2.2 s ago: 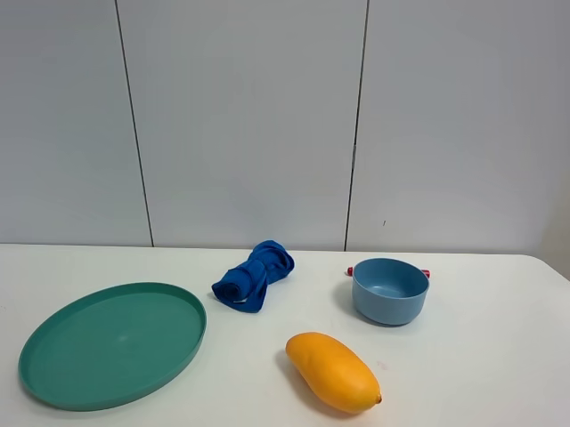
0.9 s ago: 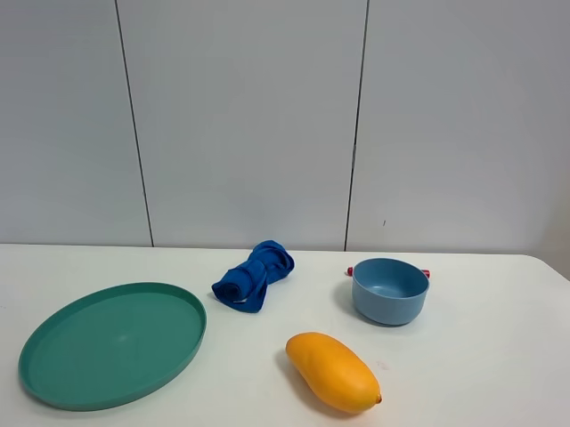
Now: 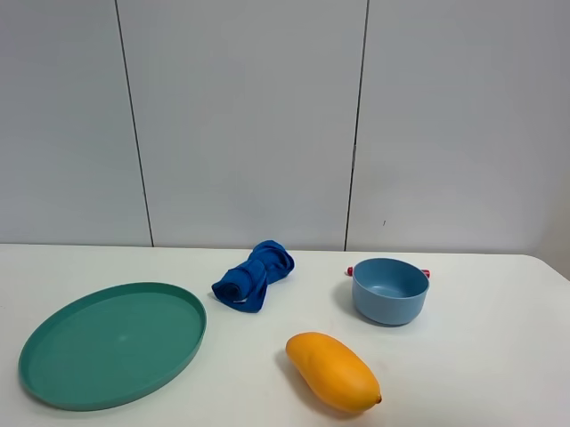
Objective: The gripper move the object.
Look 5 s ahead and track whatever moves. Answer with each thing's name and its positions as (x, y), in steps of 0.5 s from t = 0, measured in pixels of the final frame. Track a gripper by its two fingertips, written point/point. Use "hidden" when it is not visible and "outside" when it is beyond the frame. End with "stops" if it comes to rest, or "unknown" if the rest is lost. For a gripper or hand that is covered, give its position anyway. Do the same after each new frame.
black gripper: outside outside (461, 50)/(533, 71) (338, 170)/(410, 165) (250, 241)/(331, 226) (265, 306)/(339, 279) (277, 350)/(348, 317) (286, 373)/(356, 338) (295, 395)/(365, 360) (295, 398)/(364, 364) (297, 401)/(360, 366)

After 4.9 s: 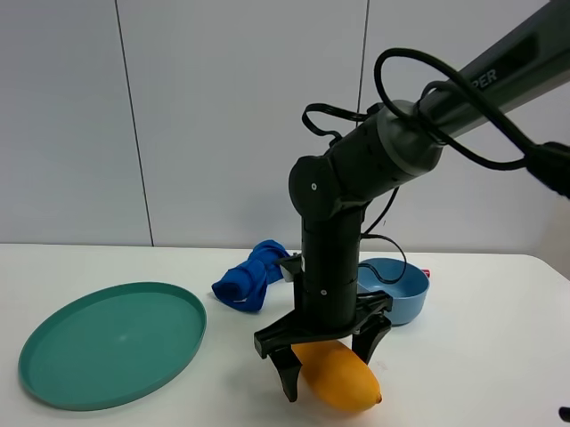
orange mango: (333, 373) (337, 371) (271, 259) (187, 223) (146, 277) (124, 306) (118, 313) (116, 315) (113, 316) (111, 318) (109, 319)
black gripper: (292, 400)/(361, 365) (308, 396)/(356, 366) (236, 277)/(292, 253) (154, 237)/(207, 219) (113, 291)/(161, 271) (95, 327)/(140, 300) (70, 272)/(136, 252) (44, 195)/(136, 184) (18, 117)/(135, 117) (168, 65)/(255, 38) (199, 108)/(278, 74)

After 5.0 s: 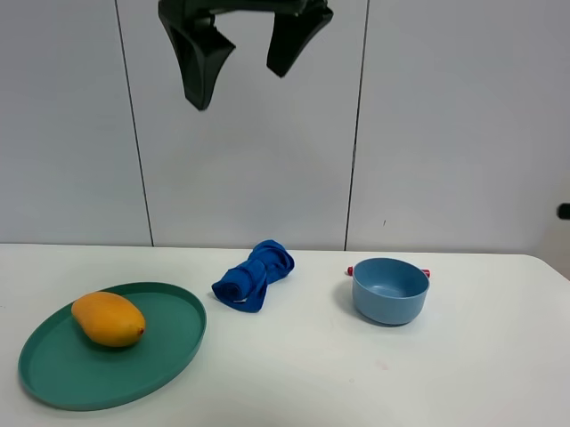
black gripper: (199, 108)/(278, 74) (325, 193)/(396, 154) (500, 222)/(535, 184) outside outside outside outside outside outside outside outside

